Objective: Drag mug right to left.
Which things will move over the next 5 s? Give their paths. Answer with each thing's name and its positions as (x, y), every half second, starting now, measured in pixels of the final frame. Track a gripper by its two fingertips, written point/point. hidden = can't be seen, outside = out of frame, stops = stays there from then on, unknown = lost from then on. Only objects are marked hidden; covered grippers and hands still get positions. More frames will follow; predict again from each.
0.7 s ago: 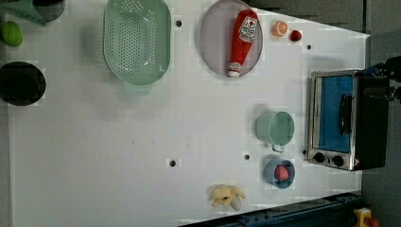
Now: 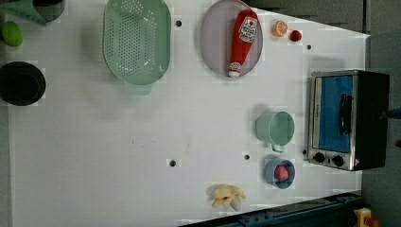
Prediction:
green mug: (276, 129) (276, 129) (276, 129) (276, 129) (275, 130) (271, 130) (263, 129) (250, 129) (233, 129) (215, 128) (198, 128)
black robot gripper: (380, 116)/(382, 113) (322, 125)/(323, 122) (277, 131)/(277, 128) (262, 127)/(262, 125) (254, 130)/(255, 127) (250, 131)/(251, 128) (244, 129)/(245, 127) (231, 129)/(232, 127) (213, 128)/(214, 126) (195, 127)/(196, 124) (177, 127)/(178, 124)

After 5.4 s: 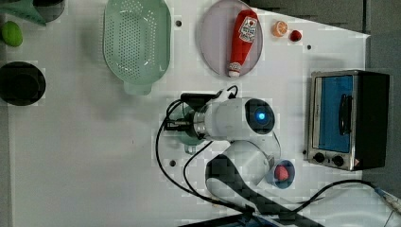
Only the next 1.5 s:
green mug: (187, 127) (175, 129) stops
black robot gripper: (167, 126)/(167, 124) (152, 129)/(153, 126) (169, 124)/(170, 120) (217, 94)/(220, 90)

